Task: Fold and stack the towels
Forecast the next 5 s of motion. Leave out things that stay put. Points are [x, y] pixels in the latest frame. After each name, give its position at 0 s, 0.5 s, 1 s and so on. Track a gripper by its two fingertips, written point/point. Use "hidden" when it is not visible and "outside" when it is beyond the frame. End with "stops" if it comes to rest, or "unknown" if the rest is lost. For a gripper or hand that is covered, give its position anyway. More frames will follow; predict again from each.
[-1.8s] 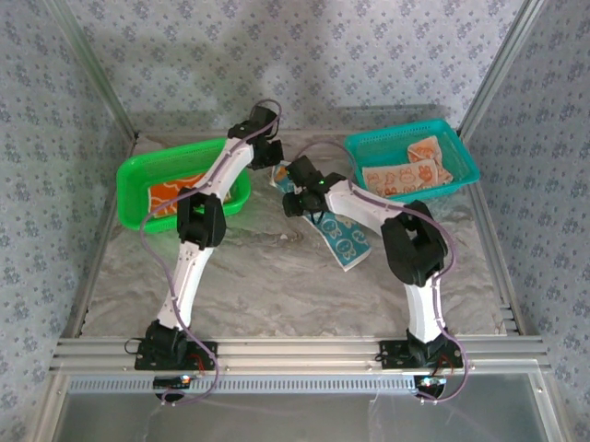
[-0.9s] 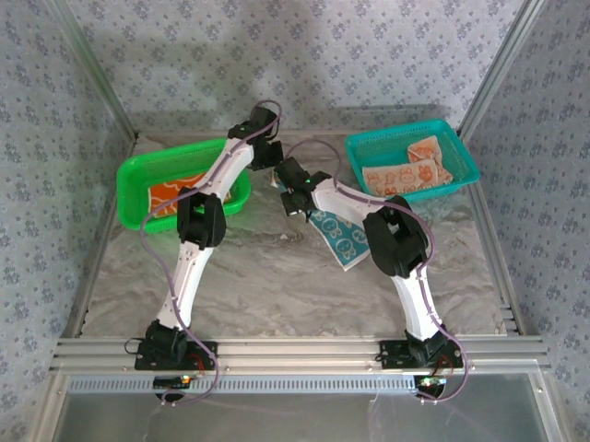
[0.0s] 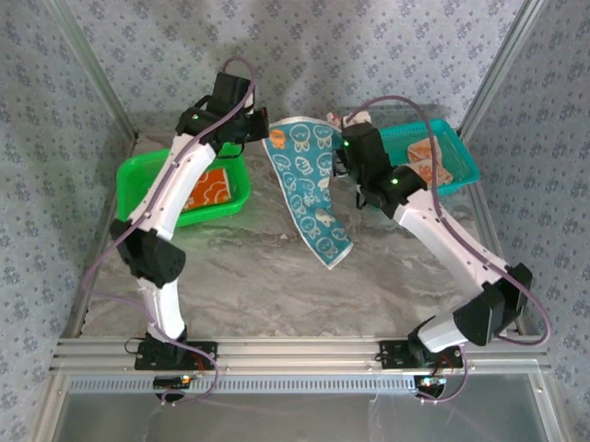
blue and cream rabbit towel: [307, 180] [297, 172] [300, 157] [319, 162] [310, 197] [303, 223] [303, 228] [304, 241] [304, 244] stops
robot's left gripper: [262, 127]/[262, 127] [255, 119]/[255, 119] [249, 92]/[249, 92] [262, 115]/[262, 115] [256, 139]/[256, 139] [251, 143]/[251, 143] [259, 169]/[259, 169] [258, 201]/[258, 201] [262, 227]/[262, 227] [263, 240]/[263, 240] [263, 251]/[263, 251]
robot's right gripper: [348, 147]/[348, 147] [355, 128]/[355, 127] [363, 100]/[363, 100] [377, 107]/[377, 107] [398, 144]/[398, 144] [363, 145]/[363, 145] [347, 171]/[347, 171] [346, 207]/[347, 207] [351, 225]/[351, 225] [351, 234]/[351, 234] [349, 246]/[349, 246]

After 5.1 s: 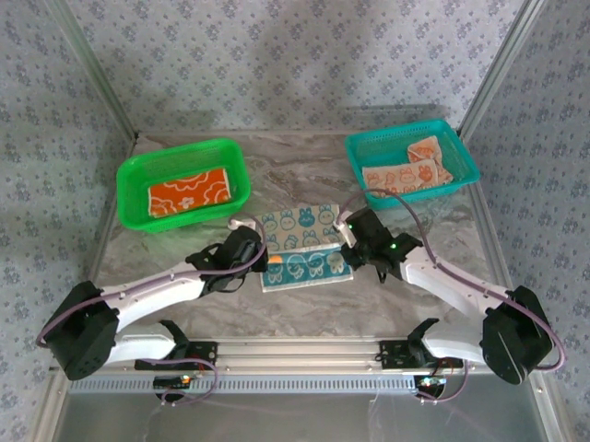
blue and cream rabbit towel: [304, 248] [303, 248] [303, 248] [300, 254] [296, 262] [291, 272] [285, 270] [279, 268] [281, 270] [286, 272] [291, 274]
robot's left gripper: [263, 252]/[264, 252] [255, 258]/[272, 257] [263, 258]/[266, 258] [275, 262]/[275, 262] [261, 281]/[261, 281] [255, 243]/[256, 243] [254, 241]/[254, 241] [240, 240]/[241, 240] [239, 235]/[242, 234] [235, 238]/[243, 237] [235, 244]/[246, 242]
robot's right gripper: [348, 248]/[351, 246] [347, 247]/[366, 238] [344, 252]/[350, 250] [331, 260]/[331, 260] [326, 285]/[326, 285] [326, 245]/[326, 245] [318, 232]/[318, 232] [321, 230]/[322, 230] [316, 228]/[316, 228] [302, 251]/[302, 251] [323, 267]/[324, 267]

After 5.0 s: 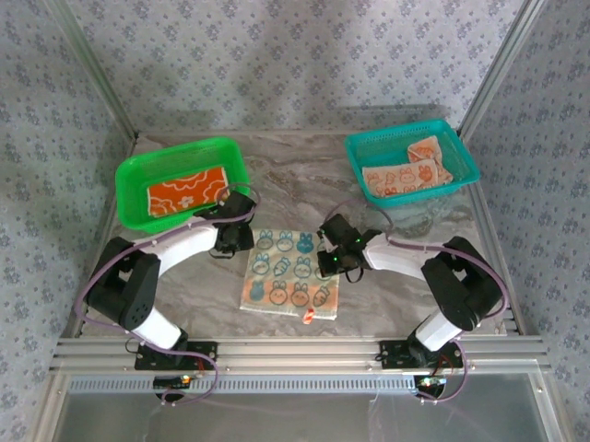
blue and cream rabbit towel: [291, 274] [293, 273] [295, 273] [295, 273] [295, 273] [295, 273] [295, 272] [293, 271] [293, 263] [292, 256] [291, 261]
robot's left gripper: [235, 244]/[246, 242] [252, 233]/[254, 233] [257, 229]/[258, 229] [251, 226]/[258, 225] [250, 232]/[260, 229] [249, 233]/[259, 230] [250, 233]/[260, 230] [257, 229]/[257, 229] [255, 222]/[255, 222] [251, 214]/[251, 214] [248, 230]/[248, 230]
robot's right gripper: [324, 267]/[324, 267] [325, 262]/[327, 261] [324, 263]/[326, 262] [325, 254]/[328, 254] [335, 234]/[344, 235] [339, 233]/[348, 236] [337, 233]/[344, 235] [335, 234]/[335, 234] [336, 222]/[336, 222] [338, 212]/[338, 212] [335, 238]/[335, 238]

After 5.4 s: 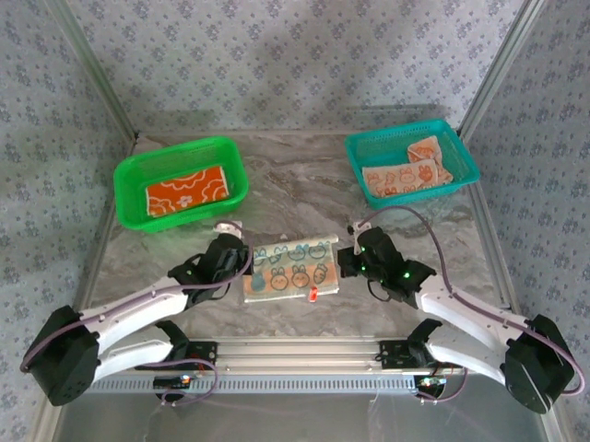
robot's left gripper: [248, 248]/[248, 248] [246, 259]/[246, 259] [242, 259]/[249, 260] [230, 274]/[241, 270] [235, 281]/[242, 272] [237, 286]/[243, 276] [240, 281]/[245, 271] [242, 283]/[243, 281] stops
robot's right gripper: [340, 253]/[340, 253] [337, 257]/[347, 259] [329, 252]/[337, 257] [327, 254]/[336, 258] [327, 253]/[336, 257] [326, 254]/[335, 258] [326, 254]/[335, 258] [326, 254]/[335, 258] [325, 254]/[332, 257] [329, 255]/[337, 258] [326, 257]/[329, 259]

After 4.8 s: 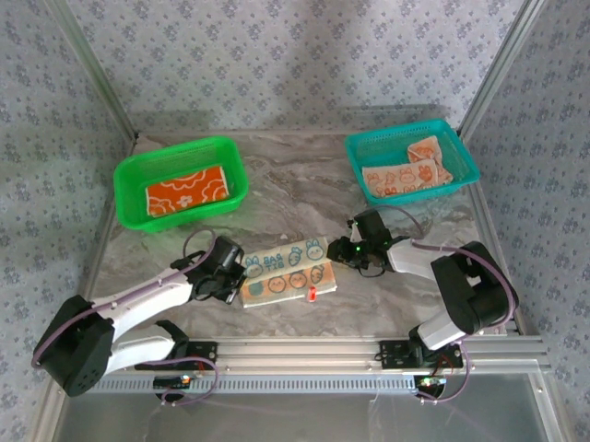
blue and cream rabbit towel: [287, 273] [287, 273] [287, 273] [287, 274] [288, 276] [289, 279] [290, 281] [290, 285] [290, 287] stops
robot's left gripper: [242, 282]/[242, 282] [243, 282]/[243, 282] [242, 280]/[242, 280] [242, 272]/[242, 272] [239, 277]/[239, 277] [239, 291]/[239, 291] [241, 287]/[241, 287] [242, 301]/[242, 301] [241, 307]/[241, 307] [239, 299]/[239, 299] [236, 314]/[238, 311]
robot's right gripper: [328, 255]/[335, 258] [328, 256]/[329, 257] [331, 254]/[331, 254] [332, 247]/[332, 247] [331, 255]/[331, 255] [337, 275]/[337, 275] [339, 274]/[339, 275] [342, 289]/[342, 289] [340, 292]/[341, 293] [340, 288]/[341, 288] [343, 301]/[343, 301]

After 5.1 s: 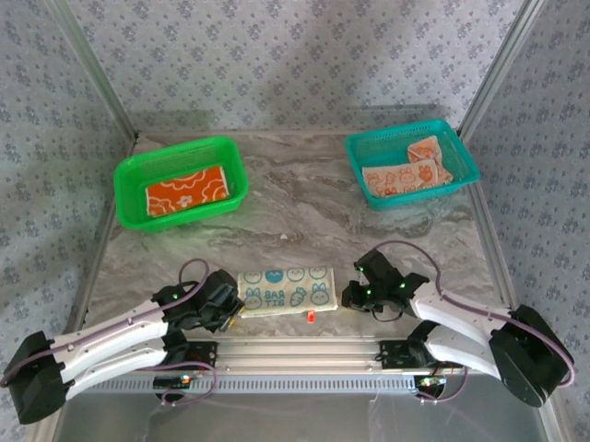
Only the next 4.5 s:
blue and cream rabbit towel: [288, 291] [288, 291] [288, 291] [288, 291] [288, 291] [288, 291] [287, 291] [287, 286] [261, 251] [230, 217]
robot's left gripper: [234, 317]/[240, 308] [230, 300]/[242, 289] [235, 301]/[249, 294] [237, 306]/[247, 302] [238, 305]/[250, 301] [241, 303]/[253, 298] [241, 306]/[251, 303] [246, 296]/[247, 296] [236, 244]/[236, 244] [217, 197]/[217, 197]
robot's right gripper: [343, 302]/[345, 302] [331, 280]/[336, 281] [330, 287]/[333, 287] [330, 285]/[333, 285] [329, 285]/[332, 285] [328, 285]/[332, 285] [327, 285]/[332, 285] [324, 271]/[350, 272] [331, 241]/[360, 245] [332, 234]/[361, 238]

